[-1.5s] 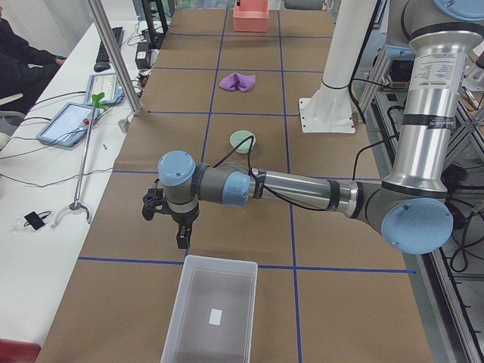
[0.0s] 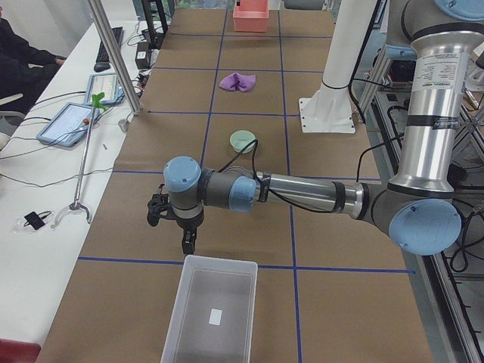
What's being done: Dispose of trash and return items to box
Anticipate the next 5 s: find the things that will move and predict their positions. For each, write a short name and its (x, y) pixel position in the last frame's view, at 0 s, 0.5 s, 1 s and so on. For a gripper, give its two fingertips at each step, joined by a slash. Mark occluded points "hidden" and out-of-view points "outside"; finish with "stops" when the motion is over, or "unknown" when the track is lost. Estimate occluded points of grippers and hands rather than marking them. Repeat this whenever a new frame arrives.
yellow cup: hidden hidden hidden (240, 192) (240, 192) (240, 192) (240, 192) (240, 192) (238, 186) (235, 179) (232, 173)
robot's left gripper: (191, 250)/(195, 224) (191, 250)/(195, 224) (190, 249)/(195, 223) (184, 237)/(190, 211) (187, 211)/(190, 187) (208, 210)/(208, 188) (227, 208)/(225, 188) (239, 204)/(238, 186) (241, 201)/(240, 193) (240, 184)/(240, 184) (235, 178)/(235, 177)
robot's right gripper: (239, 8)/(241, 2) (239, 8)/(241, 2) (239, 8)/(241, 2) (238, 7)/(240, 2) (238, 7)/(239, 1) (238, 7)/(239, 1) (237, 7)/(239, 2) (237, 8)/(239, 3) (237, 10)/(239, 5) (237, 13)/(237, 8) (237, 27)/(236, 22)

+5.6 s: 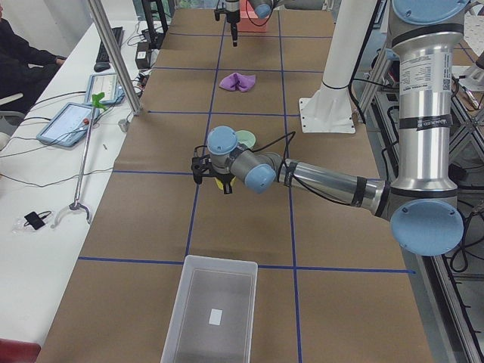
yellow cup: (225, 178) (218, 204) (211, 230) (211, 262) (219, 280) (217, 289) (213, 289) (213, 285) stops
purple cloth: (237, 82) (237, 82) (237, 82) (237, 83) (233, 70) (230, 54) (228, 40) (227, 29) (230, 20) (234, 11) (238, 2)
robot's left gripper: (220, 195)/(220, 195) (213, 214)/(213, 213) (208, 236)/(208, 235) (207, 272)/(208, 271) (216, 293)/(216, 292) (214, 302)/(214, 302) (209, 293)/(209, 293) (214, 287)/(214, 287) (213, 301)/(213, 286) (200, 290)/(204, 262) (184, 230)/(186, 204)
robot's right gripper: (235, 60)/(234, 53) (235, 77)/(233, 71) (237, 85)/(235, 78) (235, 83)/(235, 82) (232, 69)/(232, 69) (230, 49)/(230, 49) (228, 35)/(228, 34) (227, 25)/(228, 24) (226, 18)/(227, 18) (228, 4)/(228, 4) outside

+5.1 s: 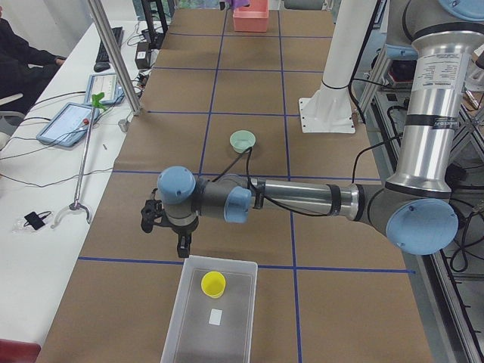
pale green bowl: (243, 141) (243, 141) (243, 141) (243, 141) (243, 141) (243, 141) (243, 141) (241, 136) (226, 135) (201, 140) hidden
purple cloth: (238, 1) hidden hidden (248, 4) (248, 6) (249, 9) (249, 12) stops
robot's left gripper: (184, 220)/(185, 195) (200, 167)/(197, 146) (209, 157)/(206, 139) (211, 156)/(208, 138) (224, 149)/(220, 133) (235, 152)/(232, 137) (242, 156)/(239, 142) (242, 150)/(241, 146) (244, 132)/(243, 132) (212, 141)/(211, 140) (178, 181)/(177, 181)
robot's right gripper: outside outside outside outside outside outside outside outside outside outside (241, 1)/outside

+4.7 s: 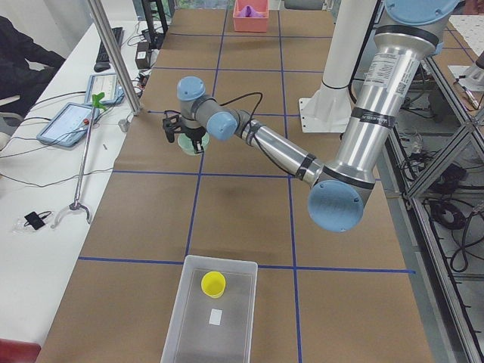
pale green bowl: (194, 141) hidden hidden hidden hidden (200, 332) (206, 337) (212, 343) stops
robot's left gripper: (199, 151)/(199, 151) (172, 202)/(171, 201) (174, 276)/(173, 276) (200, 317)/(200, 317) (212, 338)/(211, 338) (218, 347)/(217, 346) (220, 350)/(207, 336) (189, 319)/(176, 288) (180, 260)/(179, 232) (196, 256)/(197, 229) (201, 260)/(206, 234)
robot's right gripper: outside (241, 3)/outside stops

